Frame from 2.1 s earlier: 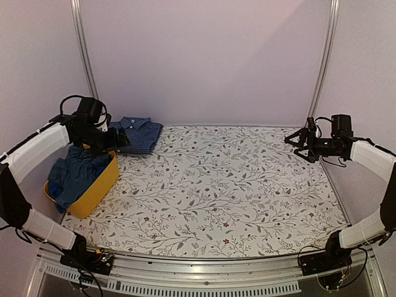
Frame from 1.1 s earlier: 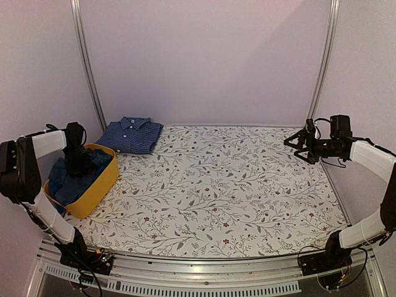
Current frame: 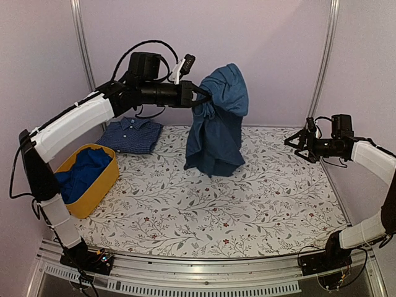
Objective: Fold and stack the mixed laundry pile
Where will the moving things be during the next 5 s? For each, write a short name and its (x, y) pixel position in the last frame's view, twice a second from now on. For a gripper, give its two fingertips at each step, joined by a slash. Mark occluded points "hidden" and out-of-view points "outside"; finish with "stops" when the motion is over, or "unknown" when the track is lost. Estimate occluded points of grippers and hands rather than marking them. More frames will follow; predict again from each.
dark blue T-shirt: (217, 123) (237, 165) (231, 180) (228, 180) (221, 181) (218, 183) (215, 188) (213, 192) (213, 192) (209, 192) (207, 192)
robot's left gripper: (208, 97)/(209, 97) (210, 143)/(215, 143) (164, 157)/(181, 154) (194, 170)/(207, 173) (179, 166)/(180, 166) (164, 188)/(168, 187) (169, 168)/(182, 168) (168, 185)/(184, 192) (171, 184)/(176, 186) (171, 169)/(171, 169) (172, 170)/(172, 170)
robot's right gripper: (285, 142)/(294, 152) (284, 146)/(293, 156) (268, 166)/(278, 172) (246, 191)/(261, 190) (265, 170)/(265, 170) (271, 161)/(271, 161) (266, 177)/(266, 177) (266, 174)/(269, 175) (268, 184)/(278, 185) (255, 204)/(270, 205) (267, 204)/(278, 202)

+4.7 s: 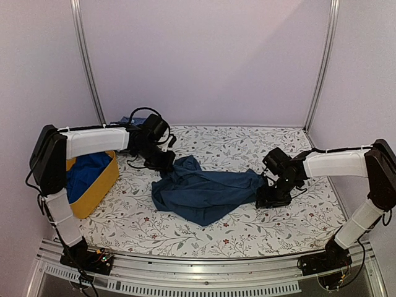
dark blue T-shirt: (207, 192) (207, 192) (210, 161) (217, 119) (232, 102) (236, 139) (216, 187) (213, 192) (214, 191) (215, 189) (215, 185)
robot's left gripper: (172, 170)/(172, 170) (171, 169)/(171, 169) (163, 103)/(164, 103) (148, 47)/(148, 47) (129, 13)/(129, 13) (169, 37)/(169, 37) (153, 98)/(174, 99) (160, 134)/(180, 135) (172, 152)/(187, 153) (181, 143)/(195, 142) (166, 122)/(180, 119)
robot's right gripper: (256, 207)/(272, 206) (274, 195)/(274, 195) (285, 113)/(286, 113) (300, 57)/(300, 57) (342, 28)/(343, 28) (322, 61)/(323, 61) (291, 114)/(308, 116) (268, 148)/(281, 151) (260, 155)/(272, 158) (268, 149)/(281, 153) (279, 141)/(291, 147)

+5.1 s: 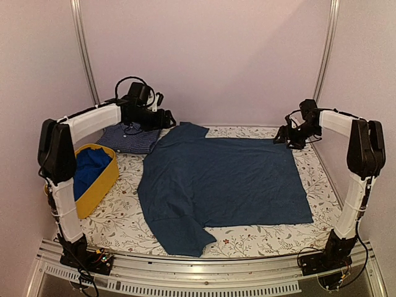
robot's left gripper: (161, 128)/(176, 126) (148, 183)/(162, 184) (142, 167)/(159, 168) (137, 195)/(154, 189) (134, 209)/(150, 200) (133, 210)/(149, 199) (132, 219)/(149, 209) (141, 233)/(152, 228) (150, 227)/(152, 226) (143, 221)/(143, 221) (141, 198)/(141, 198)
robot's right gripper: (273, 142)/(286, 147) (268, 179)/(281, 184) (271, 172)/(284, 178) (298, 190)/(310, 201) (306, 206)/(314, 213) (307, 211)/(313, 216) (306, 212)/(307, 212) (308, 205)/(308, 206) (308, 205)/(308, 205) (308, 204)/(309, 205) (309, 194)/(310, 194)

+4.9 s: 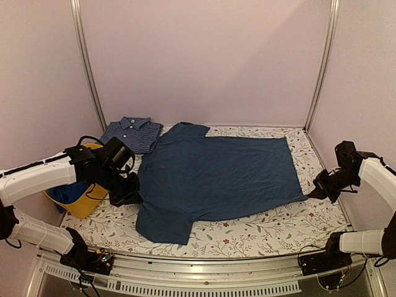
dark blue T-shirt: (212, 180) (213, 173) (216, 169) (218, 167) (218, 167) (218, 166) (218, 166) (217, 170) stops
robot's left gripper: (142, 201)/(142, 201) (146, 184)/(146, 184) (155, 171)/(155, 171) (161, 166)/(161, 166) (162, 166)/(164, 166) (137, 177)/(147, 173) (140, 189)/(145, 187) (132, 192)/(144, 188) (181, 160)/(190, 165) (201, 176)/(206, 183) (203, 187)/(207, 194)
robot's right gripper: (309, 195)/(310, 196) (308, 185)/(308, 185) (305, 182)/(305, 182) (305, 181)/(305, 181) (303, 179)/(303, 180) (304, 171)/(312, 182) (300, 185)/(304, 190) (299, 190)/(305, 197) (299, 158)/(307, 164) (288, 171)/(297, 174) (292, 178)/(301, 179)

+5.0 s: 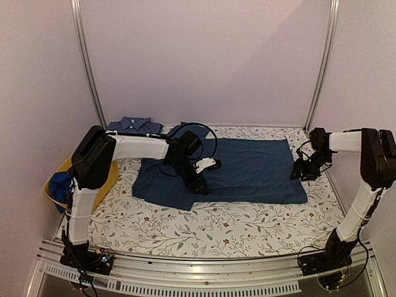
dark blue T-shirt: (217, 170) (217, 170) (217, 170) (217, 170) (217, 169) (218, 168) (218, 168) (219, 170) (222, 174) stops
robot's left gripper: (203, 187)/(207, 194) (202, 186)/(206, 194) (201, 188)/(204, 194) (200, 187)/(202, 190) (199, 182)/(199, 182) (197, 175)/(201, 180) (161, 155)/(175, 158) (144, 182)/(154, 180) (145, 198)/(154, 195) (148, 190)/(158, 186) (153, 219)/(162, 215)
robot's right gripper: (292, 178)/(301, 179) (295, 182)/(302, 183) (299, 183)/(299, 183) (300, 182)/(300, 182) (303, 176)/(303, 176) (301, 173)/(302, 173) (295, 163)/(305, 166) (269, 179)/(277, 182) (281, 186)/(288, 191) (268, 170)/(275, 174) (220, 193)/(227, 195)

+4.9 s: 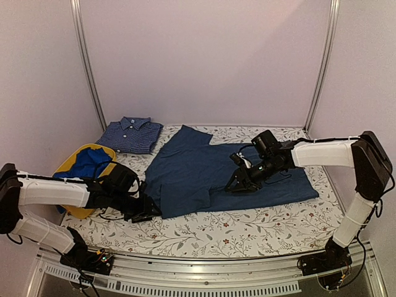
dark blue T-shirt: (223, 176) (223, 176) (223, 176) (223, 176) (223, 176) (223, 176) (223, 176) (223, 176) (224, 190) (224, 199) (224, 200)
robot's left gripper: (153, 218)/(162, 214) (161, 218)/(168, 215) (166, 216)/(166, 216) (174, 178)/(174, 178) (174, 168)/(174, 168) (180, 163)/(180, 163) (168, 158)/(176, 155) (173, 175)/(183, 173) (169, 191)/(179, 191) (158, 189)/(174, 190) (167, 144)/(180, 143)
robot's right gripper: (225, 191)/(231, 193) (207, 203)/(213, 204) (204, 204)/(204, 204) (201, 184)/(201, 184) (205, 178)/(205, 178) (207, 173)/(208, 174) (228, 166)/(235, 173) (253, 174)/(262, 178) (260, 193)/(268, 198) (269, 185)/(279, 192) (296, 157)/(306, 162)

